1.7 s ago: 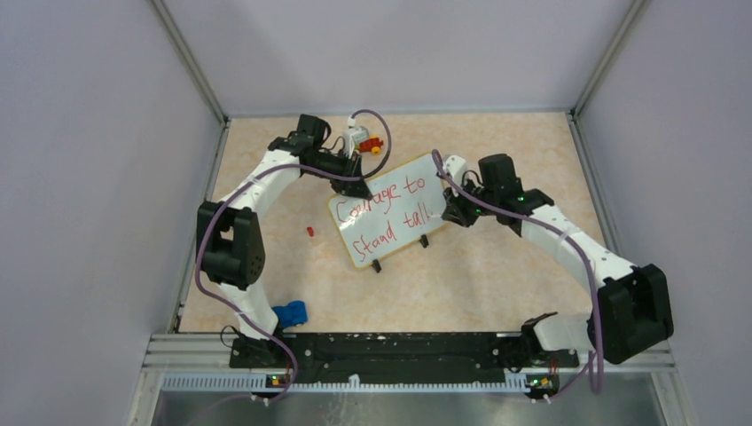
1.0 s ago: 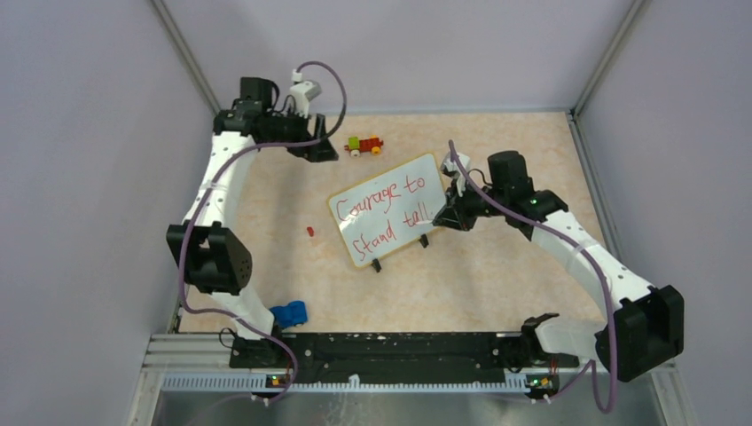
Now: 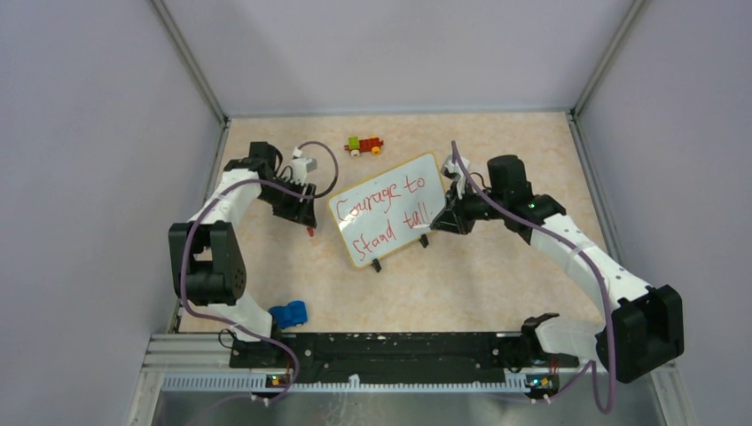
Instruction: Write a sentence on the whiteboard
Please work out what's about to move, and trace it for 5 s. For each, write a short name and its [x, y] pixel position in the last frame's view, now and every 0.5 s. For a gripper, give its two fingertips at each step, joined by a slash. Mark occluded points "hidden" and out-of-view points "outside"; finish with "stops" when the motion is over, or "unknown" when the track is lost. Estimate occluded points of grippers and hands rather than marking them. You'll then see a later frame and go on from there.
red marker cap: [310, 232] [310, 232] [310, 232] [310, 232] [310, 232] hidden hidden [315, 153] [325, 155] [328, 157] [333, 159]
white marker pen: [434, 226] [434, 227] [434, 227] [434, 227] [434, 227] [434, 225] [431, 208] [418, 174] [399, 160] [383, 158] [376, 160]
robot's left gripper: [302, 221]/[315, 225] [296, 197]/[306, 210] [306, 215]/[310, 233] [308, 219]/[311, 237] [311, 223]/[313, 236] [312, 233]/[312, 235] [304, 198]/[305, 200] [322, 150]/[323, 151] [332, 161]/[331, 160] [327, 156]/[326, 156] [333, 158]/[333, 158]
robot's right gripper: [432, 224]/[433, 222] [432, 225]/[433, 223] [432, 226]/[433, 224] [432, 226]/[433, 224] [432, 225]/[433, 224] [432, 226]/[433, 224] [432, 209]/[433, 208] [418, 166]/[418, 165] [403, 145]/[404, 144] [384, 160]/[384, 159] [373, 158]/[374, 157]

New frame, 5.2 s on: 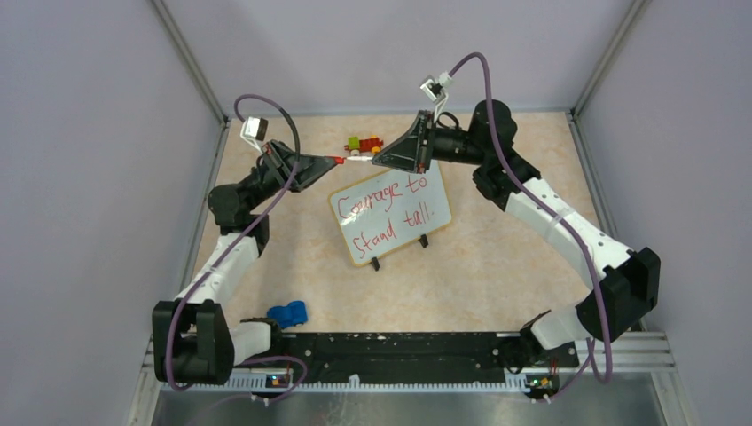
red marker cap: [336, 160] [336, 160] [340, 161] [334, 159] [336, 161] [338, 163] [340, 159] [343, 155] [369, 148] [405, 138] [449, 139]
white marker pen: [375, 159] [375, 160] [372, 164] [371, 167] [372, 166] [374, 164] [371, 159] [370, 156] [393, 150] [426, 143] [468, 145]
robot's left gripper: [335, 159]/[334, 159] [335, 159]/[334, 159] [338, 160]/[337, 160] [333, 157]/[332, 157] [334, 160]/[333, 160] [337, 162]/[336, 162] [339, 160]/[338, 159] [345, 156]/[344, 156] [347, 152]/[347, 151] [349, 153]/[348, 152] [331, 145]/[337, 145]
robot's right gripper: [373, 158]/[373, 158] [373, 160]/[373, 159] [371, 162]/[371, 161] [370, 166]/[371, 165] [373, 163]/[373, 162] [373, 162]/[373, 162] [372, 160]/[373, 159] [362, 159]/[362, 158] [360, 155]/[361, 154] [366, 152]/[367, 152] [471, 137]/[473, 137]

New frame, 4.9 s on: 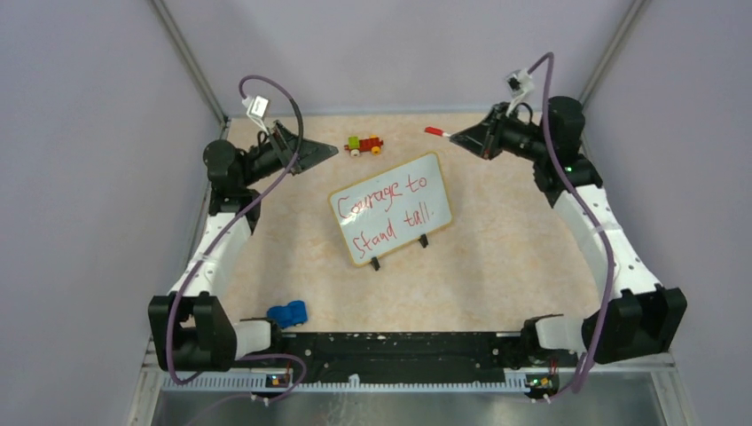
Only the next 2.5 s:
red marker cap: [434, 131] [507, 173] [523, 206] [528, 204] [528, 212] [528, 220]
white marker pen: [452, 136] [524, 179] [537, 207] [540, 207] [538, 220] [537, 234]
robot's left gripper: [334, 149]/[336, 148] [323, 155]/[338, 159] [322, 163]/[338, 168] [321, 166]/[337, 170] stops
robot's right gripper: [451, 137]/[452, 136] [520, 179]/[522, 178] [533, 208]/[535, 208] [537, 208]/[539, 207] [531, 232]/[534, 231] [521, 234]/[541, 230]

